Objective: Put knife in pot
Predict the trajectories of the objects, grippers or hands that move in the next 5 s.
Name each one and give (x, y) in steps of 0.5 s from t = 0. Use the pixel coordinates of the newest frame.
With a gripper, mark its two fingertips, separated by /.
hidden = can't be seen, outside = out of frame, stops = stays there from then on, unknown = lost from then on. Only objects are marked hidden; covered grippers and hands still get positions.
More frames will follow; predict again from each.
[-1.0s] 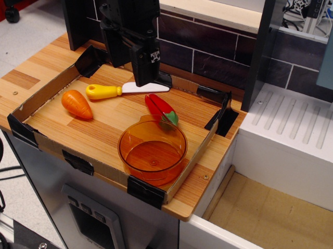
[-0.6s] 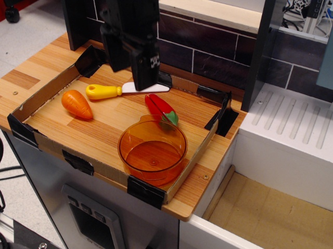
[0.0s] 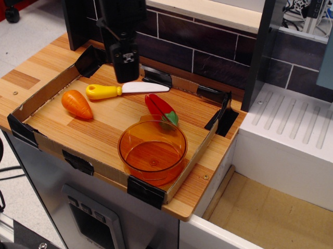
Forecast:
toy knife with yellow handle and white blade: (126, 90) (126, 90) (126, 90) (126, 90) (126, 91) (124, 86) (123, 73) (103, 52) (87, 40) (124, 76) (162, 125)
black robot gripper: (127, 80)/(114, 62) (115, 75)/(101, 58) (114, 86)/(100, 66) (116, 101)/(103, 83) (116, 102)/(108, 89) (114, 94)/(107, 82) (116, 74)/(108, 62) (99, 51)/(90, 40) (81, 38)/(73, 27) (115, 73)/(107, 61) (153, 124)/(145, 111)

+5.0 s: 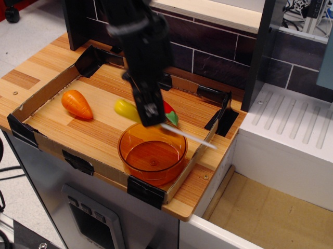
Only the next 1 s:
toy knife with yellow handle and white blade: (162, 125) (174, 135) (172, 141)
black robot gripper: (153, 124)/(145, 111) (163, 140)/(155, 126) (155, 156)/(149, 143)

